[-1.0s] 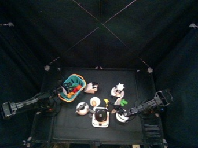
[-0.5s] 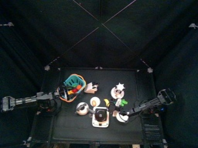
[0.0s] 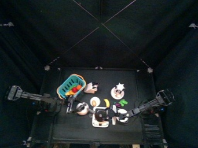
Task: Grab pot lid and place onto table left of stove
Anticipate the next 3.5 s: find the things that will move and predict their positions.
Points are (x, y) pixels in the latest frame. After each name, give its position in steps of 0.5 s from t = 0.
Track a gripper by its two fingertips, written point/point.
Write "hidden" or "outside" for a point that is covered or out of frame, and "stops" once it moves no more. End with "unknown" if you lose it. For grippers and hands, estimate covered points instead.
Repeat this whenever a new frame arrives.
black pot lid: (101, 116) (101, 116) (101, 116) (101, 116) (101, 116) (95, 116) (87, 123) (84, 124)
robot's right gripper: (104, 118)/(104, 110) (102, 118)/(103, 110) (100, 119)/(101, 111) (100, 119)/(101, 112) (100, 118)/(101, 113) (95, 120)/(96, 114) (87, 127)/(87, 122) (84, 127)/(84, 121)

